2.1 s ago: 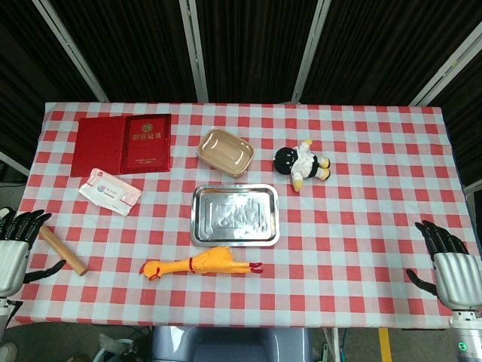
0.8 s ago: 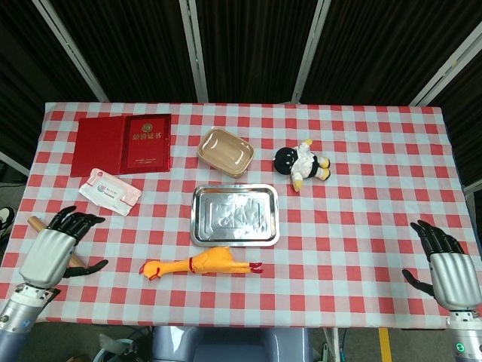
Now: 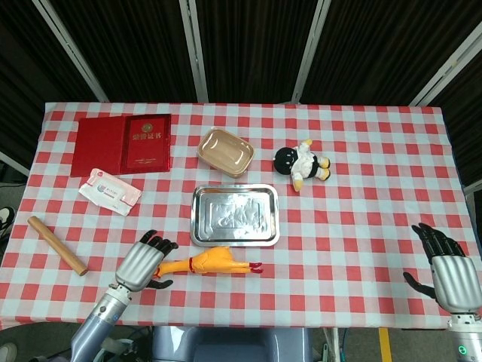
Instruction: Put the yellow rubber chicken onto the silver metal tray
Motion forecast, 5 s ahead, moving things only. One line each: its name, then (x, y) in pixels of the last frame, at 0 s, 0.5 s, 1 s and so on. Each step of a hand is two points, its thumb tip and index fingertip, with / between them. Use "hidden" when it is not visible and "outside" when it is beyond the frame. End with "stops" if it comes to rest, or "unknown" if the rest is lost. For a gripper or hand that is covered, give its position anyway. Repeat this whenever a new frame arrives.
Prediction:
yellow rubber chicken: (203, 263) (203, 263) (203, 259) (209, 260) (203, 241) (222, 231) (248, 228) (273, 231) (286, 238) stops
left robot hand: (172, 282)/(178, 246) (190, 283)/(194, 248) (189, 266)/(191, 249) (193, 265)/(197, 250) (185, 245)/(189, 228) (203, 234)/(210, 216) (229, 229)/(238, 211) (254, 230)/(264, 213) (267, 237)/(278, 221) (269, 240)/(280, 223) (268, 242)/(279, 225)
right robot hand: (404, 273)/(412, 225) (412, 276)/(422, 229) (416, 278)/(429, 231) (413, 276)/(423, 229) (388, 273)/(395, 223) (333, 279)/(329, 221) (305, 273)/(300, 213) (295, 267)/(291, 208) (292, 260)/(289, 204) (292, 254)/(290, 215) (293, 248)/(291, 223)

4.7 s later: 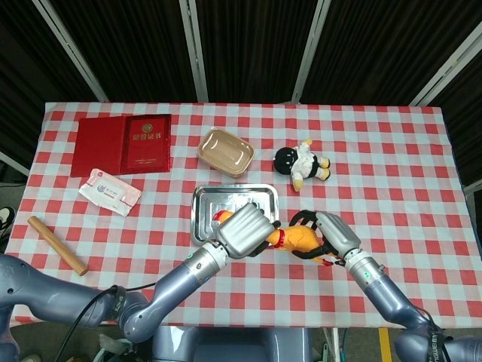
yellow rubber chicken: (284, 238) (282, 237) (282, 235) (283, 235) (283, 235) (283, 235) (281, 236) (276, 231) (266, 221) (244, 211) (234, 213)
left robot hand: (269, 241)/(280, 224) (268, 243)/(279, 225) (267, 240)/(277, 222) (267, 238)/(278, 221) (269, 240)/(278, 223) (268, 243)/(279, 225) (267, 243)/(276, 224) (258, 237)/(266, 218) (244, 227)/(249, 209) (225, 217)/(228, 200) (217, 222)/(222, 193)
right robot hand: (292, 252)/(290, 224) (293, 246)/(292, 222) (295, 247)/(293, 214) (298, 250)/(294, 210) (299, 246)/(296, 218) (299, 245)/(294, 220) (299, 252)/(295, 211) (313, 247)/(314, 193) (335, 233)/(343, 174) (344, 228)/(356, 170) (343, 230)/(355, 172)

